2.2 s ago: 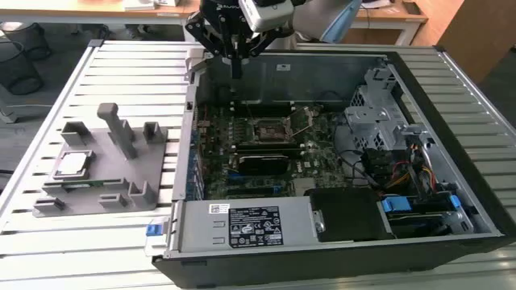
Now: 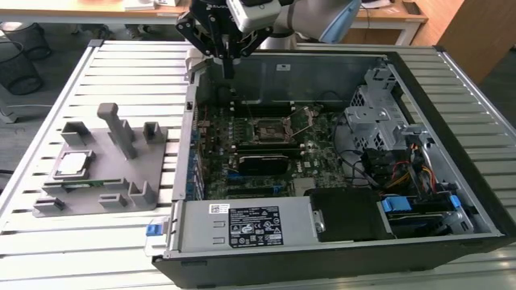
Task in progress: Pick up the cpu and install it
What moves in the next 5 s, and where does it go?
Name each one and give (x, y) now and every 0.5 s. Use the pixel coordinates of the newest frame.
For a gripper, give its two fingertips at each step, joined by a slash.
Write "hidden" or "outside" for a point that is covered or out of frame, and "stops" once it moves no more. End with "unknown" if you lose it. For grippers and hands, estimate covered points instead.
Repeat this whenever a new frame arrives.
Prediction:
gripper: (231, 81)/(230, 81) (227, 81)/(227, 81) (223, 82)/(223, 82) (217, 82)/(217, 82) (207, 82)/(207, 82) (195, 82)/(194, 82) (185, 82)/(185, 82) (177, 82)/(177, 82) (171, 82)/(170, 82) (164, 82)/(164, 82) (157, 82)/(157, 82)

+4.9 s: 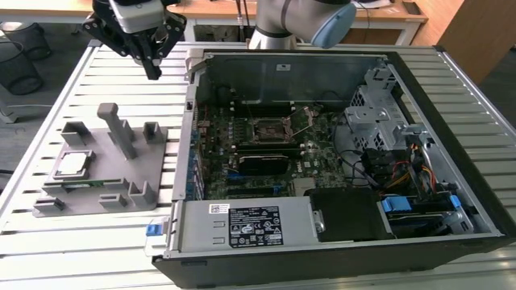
gripper: (159, 82)/(158, 82) (152, 83)/(152, 83) (146, 83)/(146, 83) (140, 83)/(140, 83) (134, 83)/(133, 83) (127, 83)/(127, 83) (121, 83)/(121, 83) (115, 83)/(115, 83) (113, 83)/(112, 83) (110, 84)/(109, 84) (106, 84)/(105, 84)

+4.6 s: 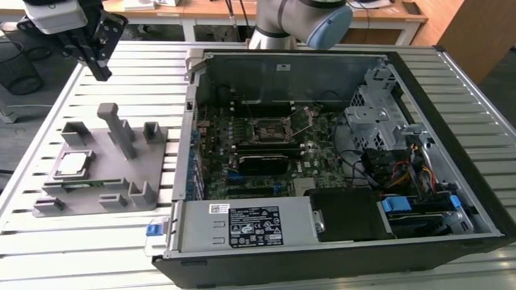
gripper: (109, 84)/(109, 84) (105, 84)/(105, 84) (102, 84)/(101, 84) (99, 84)/(98, 84) (96, 84)/(95, 84) (93, 84)/(92, 84) (89, 84)/(89, 84) (84, 85)/(84, 85) (79, 89)/(79, 89) (77, 92)/(77, 92) (66, 93)/(65, 93)

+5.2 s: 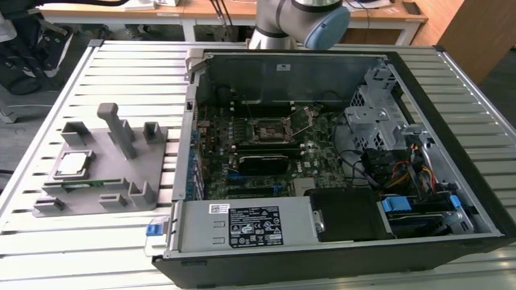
gripper: (61, 93)/(61, 93) (52, 93)/(51, 93) (43, 94)/(43, 94) (35, 94)/(34, 94) (27, 94)/(26, 94) (21, 95)/(21, 95) (21, 96)/(20, 96) (20, 100)/(20, 100) (20, 106)/(19, 106) (22, 110)/(22, 110) (25, 113)/(24, 113)

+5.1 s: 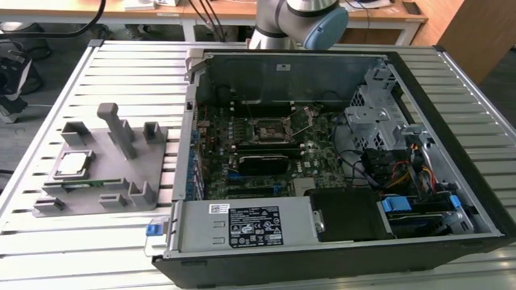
gripper: (25, 114)/(25, 114) (29, 117)/(28, 117) (33, 121)/(33, 121) (37, 124)/(36, 124) (40, 127)/(39, 127) (44, 130)/(44, 130) (49, 134)/(46, 134) (57, 136)/(43, 137) (65, 139)/(38, 140) (72, 141)/(35, 143) (76, 144)/(36, 145)

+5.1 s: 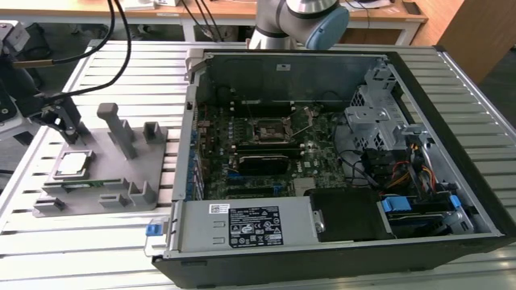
gripper: (76, 144)/(36, 146) (78, 147)/(39, 148) (79, 148)/(40, 150) (80, 150)/(41, 151) (81, 152)/(42, 153) (82, 153)/(43, 154) (82, 154)/(44, 156) (83, 155)/(45, 157) stops

